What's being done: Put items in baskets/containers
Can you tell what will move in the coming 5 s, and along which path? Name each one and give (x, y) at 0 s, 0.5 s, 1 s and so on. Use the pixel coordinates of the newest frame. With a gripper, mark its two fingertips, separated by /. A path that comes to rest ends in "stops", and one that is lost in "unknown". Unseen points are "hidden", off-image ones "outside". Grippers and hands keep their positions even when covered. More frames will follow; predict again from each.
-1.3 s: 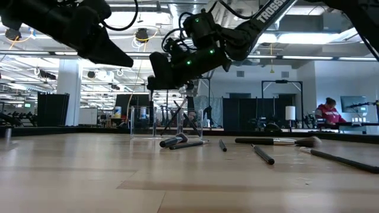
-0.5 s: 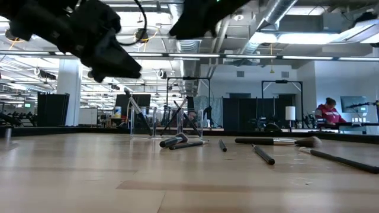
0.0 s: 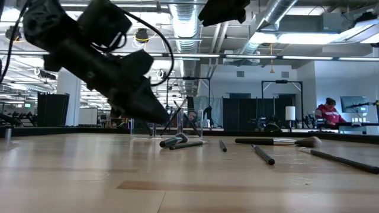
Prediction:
medium blush brush: (174, 141) (171, 140) (167, 140) (164, 132) (160, 98) (158, 81) (155, 67) (154, 63) stops
robot's left gripper: (164, 121)/(168, 118) (174, 139)/(179, 137) (166, 149)/(168, 150) (160, 154)/(161, 154) (166, 84)/(166, 83) (160, 70)/(160, 70) (161, 69)/(161, 69) (159, 63)/(159, 63) stops
robot's right gripper: (199, 21)/(202, 26) (200, 17)/(203, 23) (200, 23)/(203, 29) outside (210, 38)/(212, 43) (185, 57)/(187, 67) (170, 57)/(175, 69) (171, 62)/(176, 74) (168, 49)/(172, 60) (169, 52)/(170, 57) (170, 56)/(170, 58)

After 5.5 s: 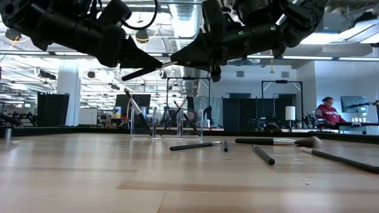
medium blush brush: (159, 67) (181, 79) (180, 86) (180, 93) (180, 100) (180, 107) (179, 112) stops
large powder brush: (279, 141) (279, 141) (279, 141) (279, 141) (279, 141) (279, 141) (279, 141) (279, 141) (279, 141) (272, 137) (253, 130)
robot's left gripper: (160, 65)/(161, 66) (155, 68)/(159, 73) (156, 68)/(159, 73) (156, 68)/(160, 72) (157, 69)/(160, 72) (159, 69)/(162, 70) (158, 74)/(160, 74) (161, 72)/(161, 72) (161, 72)/(161, 71) (161, 71)/(161, 69) (173, 81)/(170, 75)
robot's right gripper: (171, 60)/(171, 61) (187, 70)/(188, 70) (198, 70)/(199, 70) (189, 86)/(190, 87) (187, 91)/(189, 92) (212, 46)/(215, 49) (264, 33)/(264, 35) (260, 93)/(260, 95) (267, 149)/(265, 145) (260, 155)/(260, 154) (218, 118)/(218, 118)

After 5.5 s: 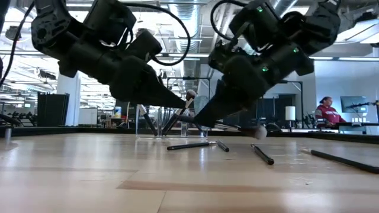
large powder brush: (222, 125) (213, 124) (212, 123) (205, 106) (167, 36) (171, 34) (171, 28) (172, 28) (187, 42) (205, 59) (218, 78)
robot's left gripper: (185, 104)/(184, 105) (182, 117)/(179, 119) (180, 119)/(179, 119) (181, 103)/(181, 103) (156, 35)/(157, 36) (152, 32)/(152, 34) (152, 30)/(152, 31) (155, 28)/(155, 29) (154, 29)/(155, 31) (153, 28)/(155, 31) (156, 26)/(157, 29)
robot's right gripper: (194, 124)/(195, 124) (181, 121)/(182, 122) (181, 121)/(182, 121) (182, 77)/(184, 79) (214, 9)/(217, 15) (173, 36)/(176, 42) (171, 25)/(173, 32) (171, 23)/(174, 30) (172, 25)/(172, 27) (180, 50)/(181, 51) (213, 75)/(214, 76)

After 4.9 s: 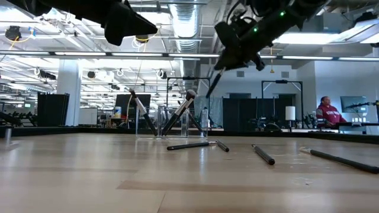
large powder brush: (220, 73) (210, 99) (207, 107) (205, 110) (205, 110) (205, 110) (205, 110) (205, 110) (205, 110) hidden hidden
thin liner brush: (192, 146) (192, 146) (192, 146) (192, 145) (193, 145) (192, 145) (192, 145) (185, 144) (168, 133) (162, 131) (167, 127)
slim black eyeshadow brush: (223, 146) (223, 146) (223, 146) (223, 146) (225, 146) (229, 146) (300, 149) (323, 150) stops
black makeup brush: (263, 154) (263, 154) (263, 154) (262, 154) (260, 154) (261, 154) (284, 157) (302, 160) stops
black brush with pale bristles: (340, 160) (340, 160) (340, 160) (340, 160) (340, 160) (340, 160) (347, 161) (354, 162) (354, 162) (349, 162) (349, 162)
robot's left gripper: (155, 27)/(156, 30) (161, 25)/(162, 25) (169, 46)/(169, 43) (179, 119)/(181, 117) (191, 142)/(196, 143) (177, 157)/(179, 159) (179, 147)/(181, 148) (173, 160)/(173, 160) (159, 128)/(159, 128) (150, 123)/(150, 124) (153, 119)/(153, 119)
robot's right gripper: (215, 70)/(216, 70) (205, 97)/(208, 98) (199, 90)/(205, 92) (188, 64)/(196, 68) (190, 62)/(197, 65) (190, 63)/(197, 66) (190, 63)/(197, 66) (188, 53)/(190, 57) (191, 131)/(193, 129) (177, 127)/(179, 128) (179, 131)/(181, 131)

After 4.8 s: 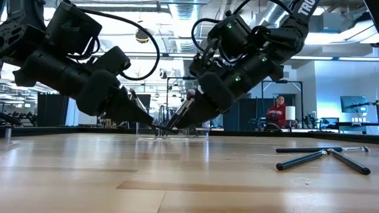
thin liner brush: (165, 128) (170, 124) (170, 122) (171, 121) (171, 120) (195, 78) (190, 85) (185, 92) (181, 101) (176, 117) (176, 117)
robot's left gripper: (152, 121)/(152, 121) (154, 117)/(154, 117) (156, 113)/(156, 113) (157, 114)/(157, 114) (158, 114)/(160, 114) (147, 53)/(149, 50) (124, 75)/(125, 72) stops
robot's right gripper: (177, 128)/(179, 128) (182, 134)/(183, 133) (181, 133)/(183, 133) (182, 134)/(182, 134) (184, 132)/(184, 132) (197, 75)/(197, 75) (197, 64)/(197, 64) (193, 83)/(193, 82) (187, 90)/(184, 88) (202, 39)/(201, 36) (259, 31)/(258, 32)

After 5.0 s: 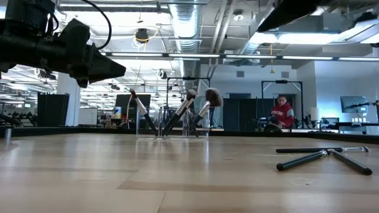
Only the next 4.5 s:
slim black eyeshadow brush: (323, 150) (323, 150) (319, 149) (315, 149) (312, 148) (224, 139) (159, 140) (144, 137) (146, 134) (148, 129)
robot's left gripper: (124, 74)/(125, 71) (124, 74)/(126, 70) (124, 74)/(126, 69) (124, 73)/(126, 69) (131, 57)/(131, 51) (155, 61)/(153, 54) (154, 118)/(152, 116) (152, 140)/(149, 139) (151, 140)/(151, 139) (156, 136)/(155, 136)
robot's right gripper: (259, 31)/(258, 32) (282, 56)/(280, 59) (319, 124)/(306, 123) (350, 156)/(340, 154) (337, 153)/(336, 153) (240, 133)/(240, 133) (176, 146)/(176, 146) (172, 138)/(172, 138) (170, 133)/(170, 133) (170, 125)/(173, 125)

